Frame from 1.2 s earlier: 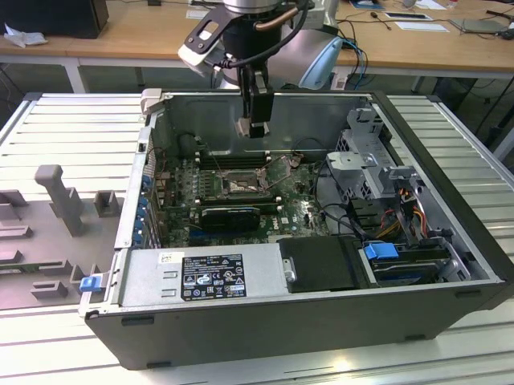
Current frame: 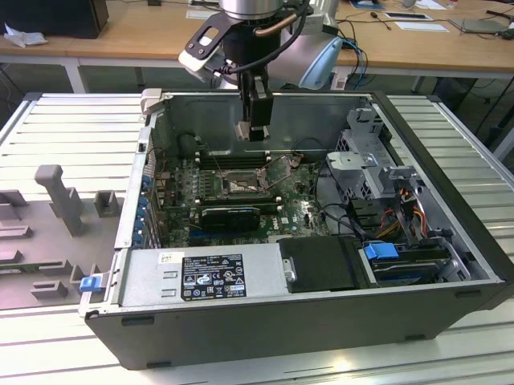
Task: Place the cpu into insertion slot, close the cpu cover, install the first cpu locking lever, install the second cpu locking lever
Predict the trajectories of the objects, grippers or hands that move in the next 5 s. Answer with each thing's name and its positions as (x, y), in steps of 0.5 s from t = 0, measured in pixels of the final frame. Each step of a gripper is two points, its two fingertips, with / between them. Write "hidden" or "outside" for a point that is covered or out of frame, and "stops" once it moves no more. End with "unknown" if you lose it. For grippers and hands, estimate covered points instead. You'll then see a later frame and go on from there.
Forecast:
silver square CPU: (252, 131) (252, 132) (252, 134) (251, 136) (251, 137) (251, 138) (251, 139) (251, 140) stops
gripper: (256, 152)/(250, 134) (256, 153)/(250, 136) (256, 155)/(250, 138) (256, 156)/(250, 139) (255, 157)/(249, 140) (255, 158)/(249, 141) (255, 160)/(249, 142) (255, 161)/(249, 143) (255, 161)/(249, 144) stops

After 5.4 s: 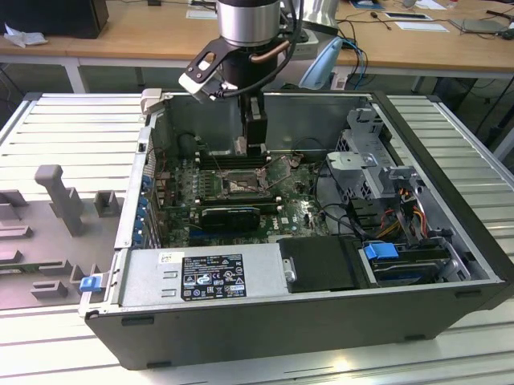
silver square CPU: (250, 147) (250, 149) (250, 151) (250, 152) (250, 154) (249, 157) (248, 162) (248, 164) (247, 167) (247, 170) (245, 175)
gripper: (254, 167)/(250, 150) (254, 170)/(249, 152) (254, 171)/(249, 154) (254, 172)/(249, 155) (253, 174)/(249, 157) (253, 177)/(249, 160) (253, 182)/(249, 164) (252, 185)/(249, 167) (252, 187)/(250, 169) (251, 190)/(248, 173) (249, 193)/(246, 176)

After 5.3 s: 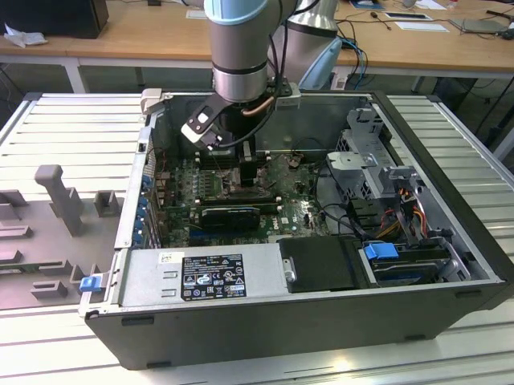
gripper: (248, 196)/(244, 179) (247, 199)/(244, 182) (246, 200)/(244, 183) (246, 200)/(243, 184) (245, 200)/(243, 184) (245, 201)/(242, 184) (245, 202)/(242, 182) (245, 199)/(242, 180) (245, 194)/(243, 182) (244, 187)/(244, 186) (244, 185)/(244, 184)

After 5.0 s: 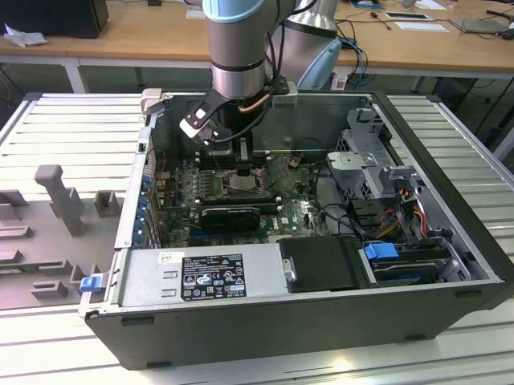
gripper: (244, 185)/(244, 184) (247, 184)/(247, 184) (249, 183)/(249, 183) (249, 182)/(249, 182) (249, 180)/(249, 180) (249, 180)/(249, 180) (249, 180)/(249, 180) (249, 179)/(249, 179) (249, 177)/(249, 177) (250, 174)/(250, 174) (253, 174)/(253, 173)

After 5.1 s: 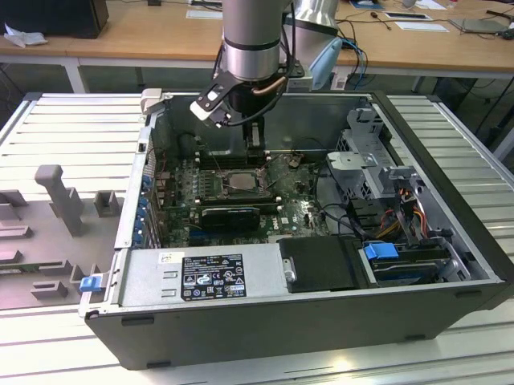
gripper: (253, 173)/(253, 173) (254, 172)/(254, 171) (257, 171)/(257, 170) (259, 170)/(259, 170) (262, 168)/(262, 168) (263, 166)/(263, 166) (263, 164)/(263, 164) (263, 162)/(263, 161) (264, 159)/(264, 159) (264, 157)/(264, 157) (265, 155)/(265, 155)

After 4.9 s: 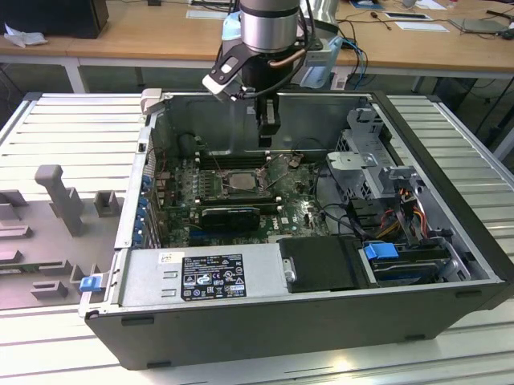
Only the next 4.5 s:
gripper: (265, 155)/(265, 155) (266, 154)/(266, 153) (266, 152)/(266, 152) (267, 151)/(267, 151) (268, 149)/(268, 148) (269, 146)/(269, 146) (269, 145)/(269, 145) (269, 144)/(269, 144) (269, 143)/(269, 143) (275, 143)/(275, 143)

